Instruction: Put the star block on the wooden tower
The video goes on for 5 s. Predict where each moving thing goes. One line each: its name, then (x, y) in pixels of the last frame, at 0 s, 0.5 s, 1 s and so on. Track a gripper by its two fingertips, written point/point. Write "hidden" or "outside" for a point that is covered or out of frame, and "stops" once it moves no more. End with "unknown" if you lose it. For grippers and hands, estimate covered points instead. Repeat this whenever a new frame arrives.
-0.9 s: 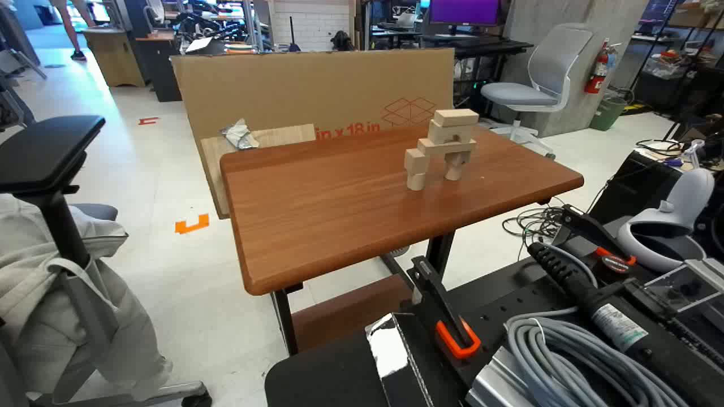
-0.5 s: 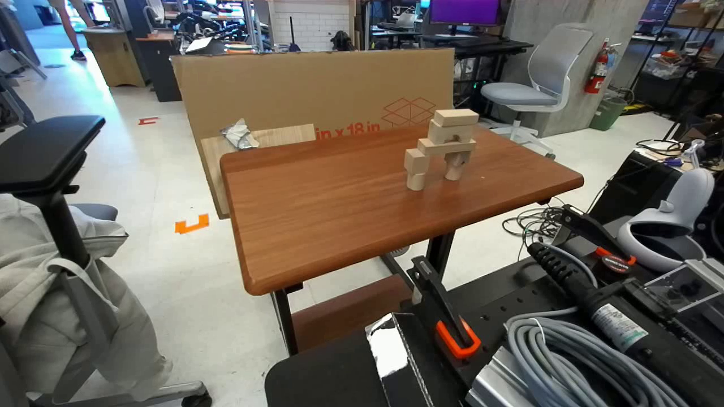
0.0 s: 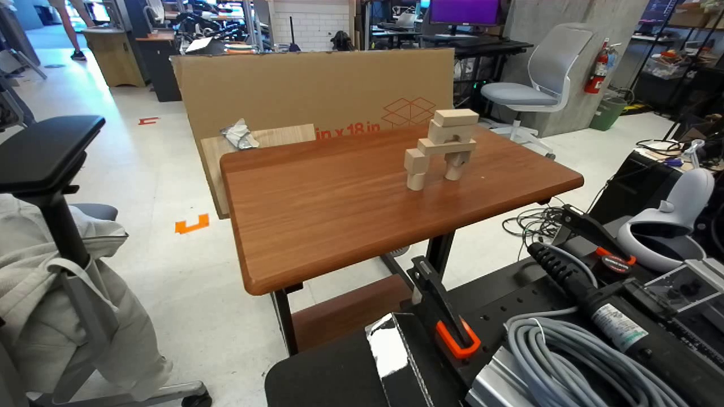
wooden star block: (449, 139) (449, 139) (449, 139) (449, 139) (449, 139) (449, 139) (449, 139) (449, 135) (447, 83) (435, 43) (428, 75)
gripper: outside outside (569, 1)/outside (516, 49)/(473, 51) (488, 98)/(450, 102) (471, 123)/(435, 127) (457, 134)/(430, 138) (449, 135)/(439, 136) (451, 85)/(440, 83) (436, 50)/(422, 47) (430, 85)/(414, 82)

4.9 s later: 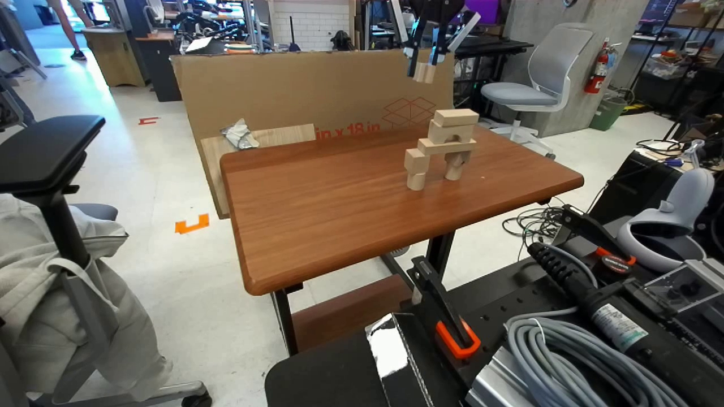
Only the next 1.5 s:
wooden star block: (425, 72) (444, 90) (451, 97) (457, 103)
gripper: (429, 81)/(413, 78) (450, 97)/(433, 96) (459, 98)/(442, 99) (462, 107)/(445, 107)

